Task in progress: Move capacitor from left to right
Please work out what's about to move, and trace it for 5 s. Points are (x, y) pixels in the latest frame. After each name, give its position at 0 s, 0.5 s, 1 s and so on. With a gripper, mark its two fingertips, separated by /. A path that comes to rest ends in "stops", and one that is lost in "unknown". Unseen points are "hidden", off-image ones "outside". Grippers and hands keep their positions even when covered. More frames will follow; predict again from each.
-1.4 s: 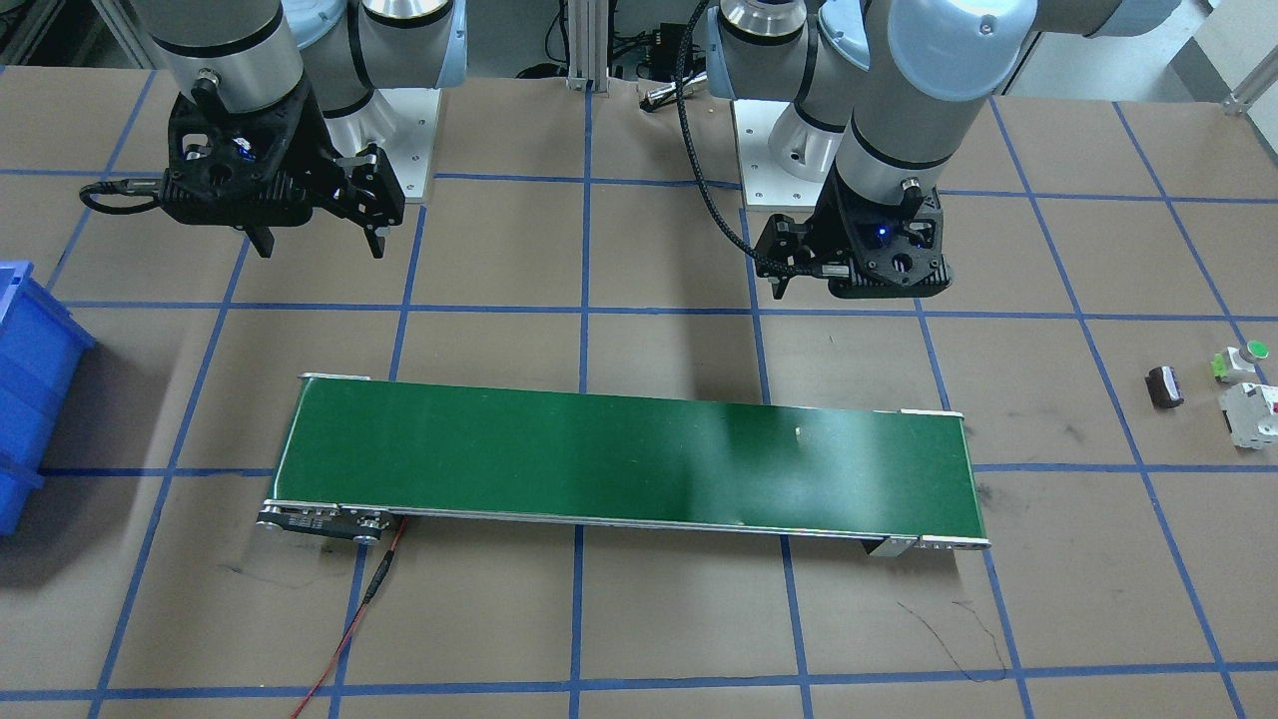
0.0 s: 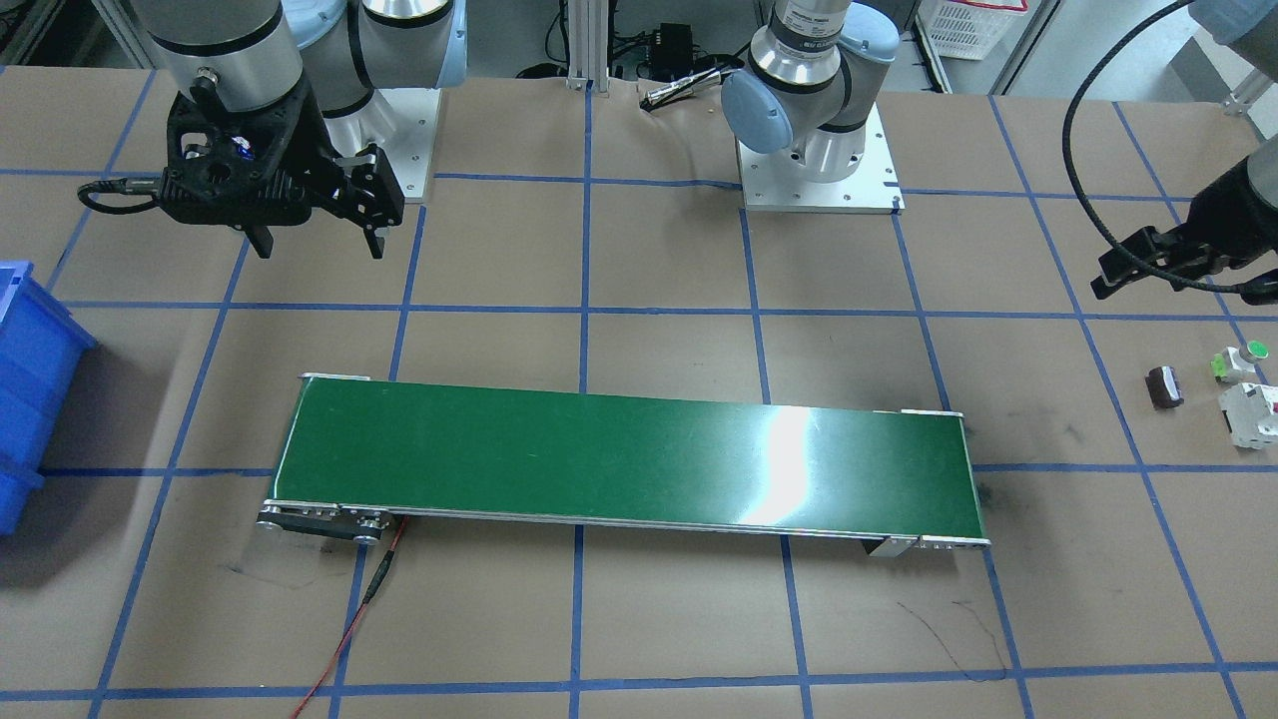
black cylindrical capacitor: (1164, 387) (1164, 387) (1164, 387) (1166, 387) (1172, 384) (1178, 381) (1169, 390) (1128, 421) (1043, 446) (975, 462) (950, 462)
robot's left gripper: (1166, 285)/(1095, 293) (1220, 300)/(1148, 305) (1236, 339)/(1170, 343) (1219, 367)/(1156, 368) (1186, 383)/(1129, 382) (1171, 385)/(1144, 382) (1195, 370)/(1171, 367) (1151, 408)/(1122, 404) (1030, 449)/(1001, 444) (975, 452)/(948, 448) (959, 456)/(934, 453)

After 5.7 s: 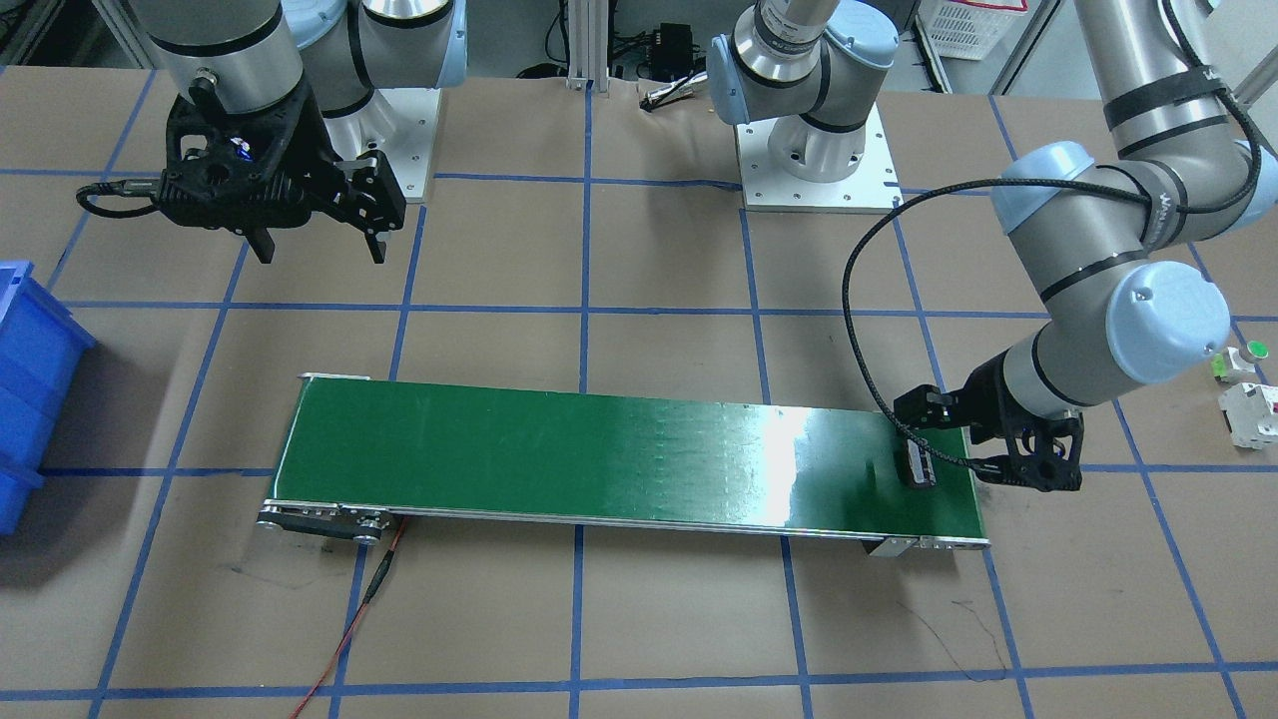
black cylindrical capacitor: (917, 463) (880, 461) (844, 459) (813, 458) (779, 455) (744, 453) (709, 451) (673, 449) (637, 447) (601, 445) (564, 443)
robot's left gripper: (967, 433)/(901, 427) (1000, 370)/(922, 366) (1027, 330)/(942, 329) (1025, 271)/(940, 277) stops
robot's right gripper: (377, 258)/(275, 257) (377, 258)/(275, 257) (378, 258)/(275, 257) (382, 276)/(282, 275) (396, 370)/(302, 370) (409, 405)/(321, 406) (411, 409)/(325, 409) (429, 409)/(347, 410) (434, 412)/(353, 412) (441, 415)/(362, 415) (452, 417)/(374, 418)

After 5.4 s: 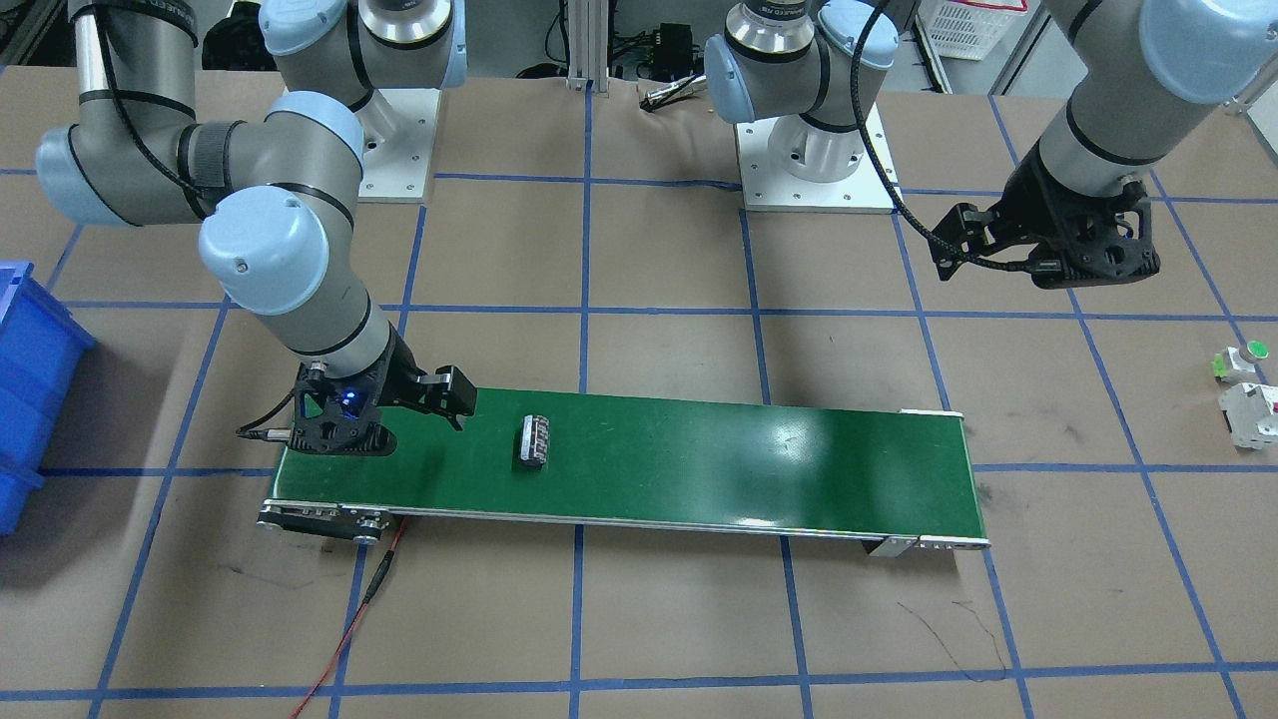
black cylindrical capacitor: (533, 441) (496, 440) (458, 438) (406, 439) (319, 444) (238, 449) hidden hidden hidden hidden hidden
robot's right gripper: (457, 421)/(381, 419) (462, 425)/(387, 421) (465, 427)/(390, 422) (448, 429)/(381, 427) (405, 425)/(377, 426) (242, 434)/(208, 435) outside outside outside outside outside

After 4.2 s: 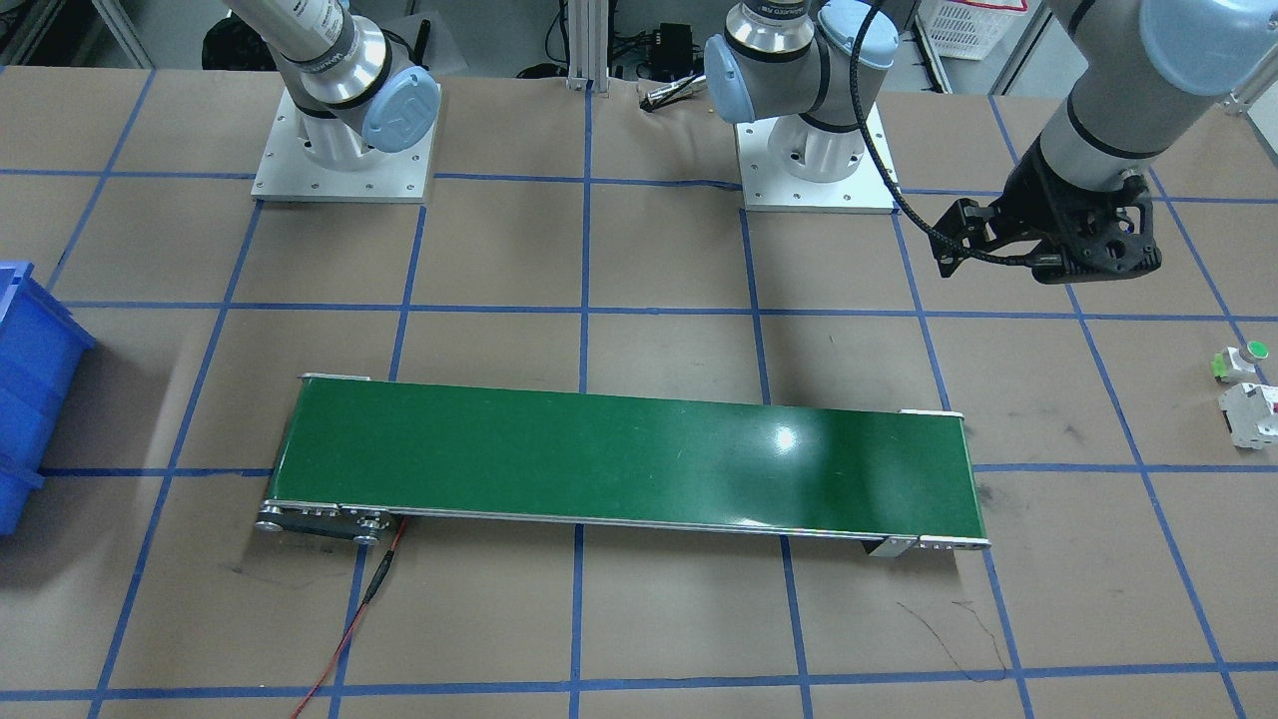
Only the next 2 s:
robot's left gripper: (1030, 263)/(945, 270) (1028, 260)/(943, 268) (1007, 259)/(925, 271) (985, 259)/(904, 271) (983, 252)/(900, 264)
robot's right gripper: outside outside outside (201, 287)/(91, 296) (305, 261)/(200, 268)

